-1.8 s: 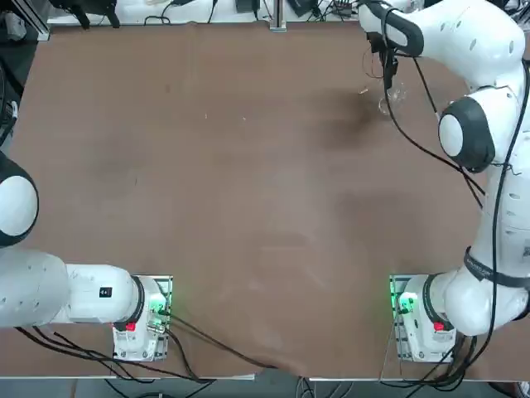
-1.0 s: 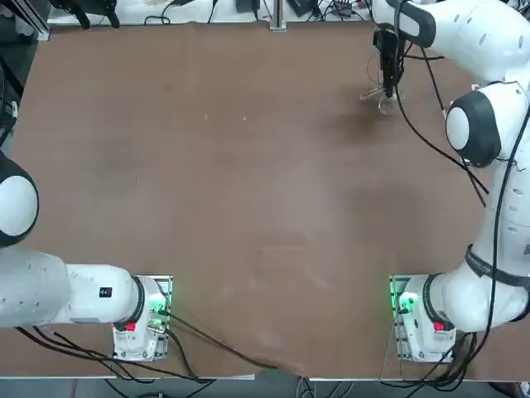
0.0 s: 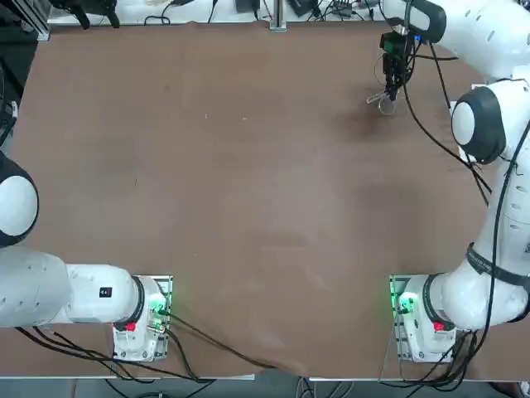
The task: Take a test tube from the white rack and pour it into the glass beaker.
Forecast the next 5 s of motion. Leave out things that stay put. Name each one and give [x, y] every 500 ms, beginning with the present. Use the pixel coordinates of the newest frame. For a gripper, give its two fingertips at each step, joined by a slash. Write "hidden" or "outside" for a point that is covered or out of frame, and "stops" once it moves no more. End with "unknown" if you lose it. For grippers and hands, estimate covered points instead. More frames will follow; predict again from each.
clear glass test tube: [384, 95] [385, 96] [389, 95] [390, 96] [393, 96] [397, 97] [403, 95] [409, 93] [425, 90] [475, 82] hidden
right gripper: [389, 93]/[393, 99] [388, 95]/[392, 101] [390, 95]/[394, 101] [390, 95]/[395, 101] [392, 96]/[397, 102] [395, 96]/[400, 102] [404, 93]/[409, 100] [414, 91]/[418, 97] [435, 86]/[438, 92] [490, 75]/[494, 80] [515, 98]/[518, 103]

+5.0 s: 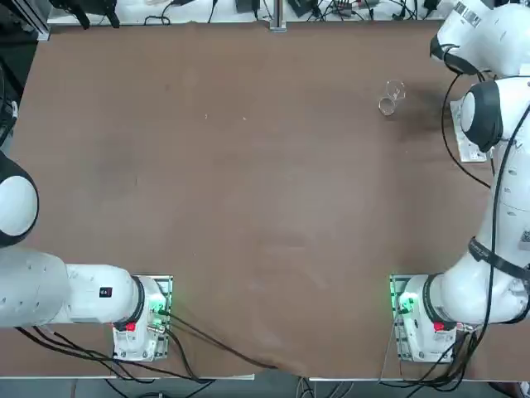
right gripper: [515, 98]/[518, 103] [510, 109]/[514, 114] [506, 115]/[509, 120] [502, 118]/[506, 123] [500, 121]/[504, 126] [498, 127]/[501, 132] [494, 132]/[498, 137] [488, 135]/[496, 143] [478, 123]/[490, 127] [467, 105]/[482, 105] [454, 84]/[473, 83]

